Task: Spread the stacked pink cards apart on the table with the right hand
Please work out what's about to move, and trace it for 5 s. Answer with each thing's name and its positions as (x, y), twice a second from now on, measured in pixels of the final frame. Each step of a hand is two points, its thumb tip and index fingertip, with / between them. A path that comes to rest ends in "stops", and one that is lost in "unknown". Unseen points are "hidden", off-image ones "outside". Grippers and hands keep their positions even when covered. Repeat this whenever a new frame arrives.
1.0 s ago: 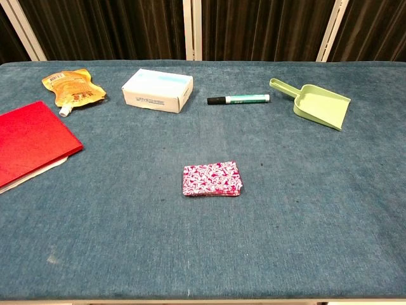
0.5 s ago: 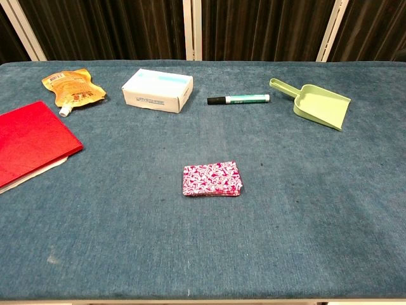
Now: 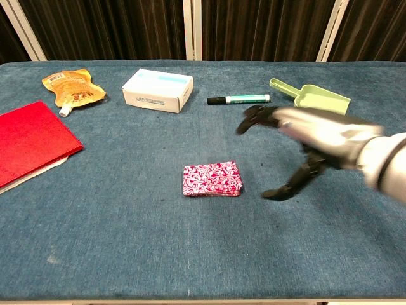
pink patterned cards: (212, 178) (212, 178) (211, 178) (209, 178) (214, 163) (277, 125) (286, 135) stops
right hand: (263, 194)/(239, 132) (215, 196)/(202, 157) (215, 196)/(203, 161) (213, 194)/(202, 165) (216, 180)/(207, 149) (280, 138)/(271, 113) (288, 147)/(279, 124) (292, 146)/(276, 109) (244, 183)/(223, 147) (223, 194)/(208, 160) (219, 194)/(206, 163)

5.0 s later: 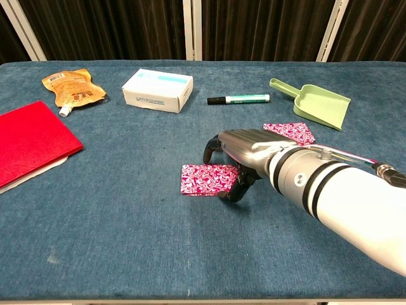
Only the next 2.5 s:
pink patterned cards: (210, 180) (210, 180) (210, 179) (219, 163) (289, 171) (321, 187)
right hand: (219, 194)/(206, 163) (216, 195)/(204, 165) (216, 194)/(204, 164) (225, 178)/(214, 148) (299, 187)/(281, 154) (338, 206)/(310, 163)

